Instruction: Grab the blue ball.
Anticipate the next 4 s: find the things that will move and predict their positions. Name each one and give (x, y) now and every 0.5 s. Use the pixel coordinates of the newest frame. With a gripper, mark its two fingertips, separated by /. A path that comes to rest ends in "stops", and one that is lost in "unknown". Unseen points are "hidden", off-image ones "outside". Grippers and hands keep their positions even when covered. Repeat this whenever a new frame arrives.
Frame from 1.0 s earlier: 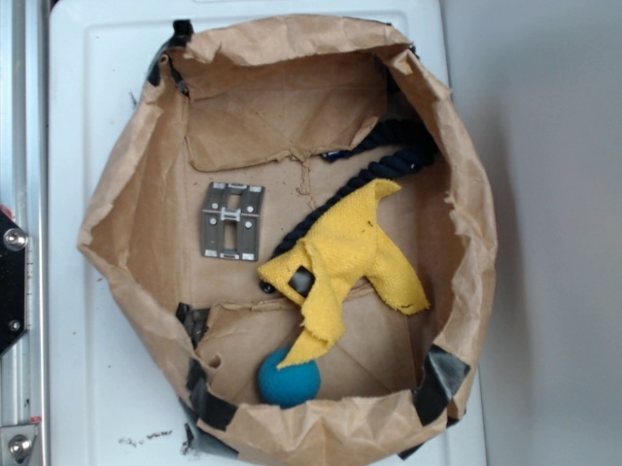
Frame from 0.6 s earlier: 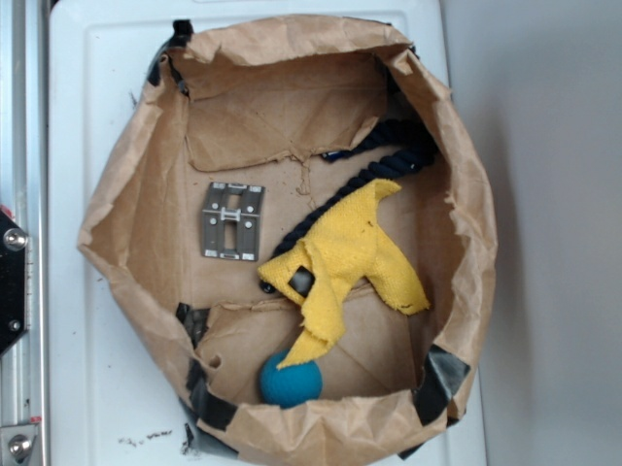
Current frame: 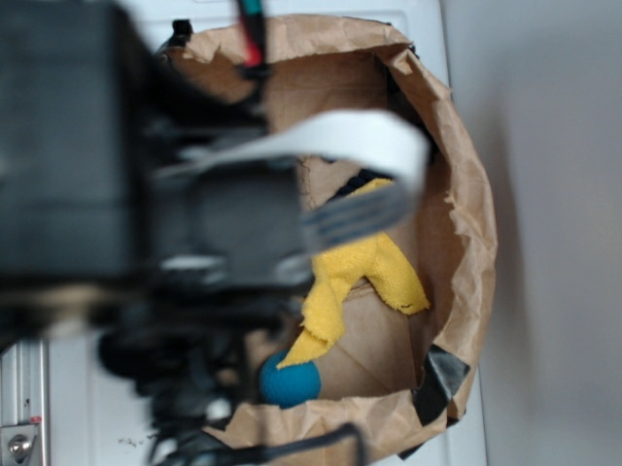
blue ball: (290, 379) (290, 379) (290, 379) (289, 385) (287, 385) (285, 384) (283, 381) (274, 376) (264, 371)
black robot gripper: (160, 316)/(248, 316) (255, 231)/(335, 240) (255, 291)/(335, 297) (249, 367)/(331, 368) (253, 378)/(323, 380) (254, 379)/(318, 378) (252, 379)/(315, 374) (241, 374)/(307, 371) (230, 369)/(299, 369)

